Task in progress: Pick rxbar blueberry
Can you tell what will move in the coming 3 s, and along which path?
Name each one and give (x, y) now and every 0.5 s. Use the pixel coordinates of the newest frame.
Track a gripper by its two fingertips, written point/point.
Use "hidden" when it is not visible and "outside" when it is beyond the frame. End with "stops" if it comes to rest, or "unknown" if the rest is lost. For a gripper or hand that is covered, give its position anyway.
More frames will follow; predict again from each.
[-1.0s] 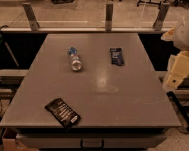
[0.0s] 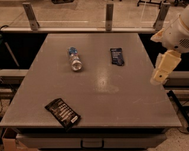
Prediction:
robot gripper: (154, 83)/(152, 39) (136, 75)/(138, 39) (122, 68)/(128, 37) (116, 66)/(123, 40) (113, 67)/(120, 47) (113, 66)/(118, 48) (112, 61)/(115, 52)

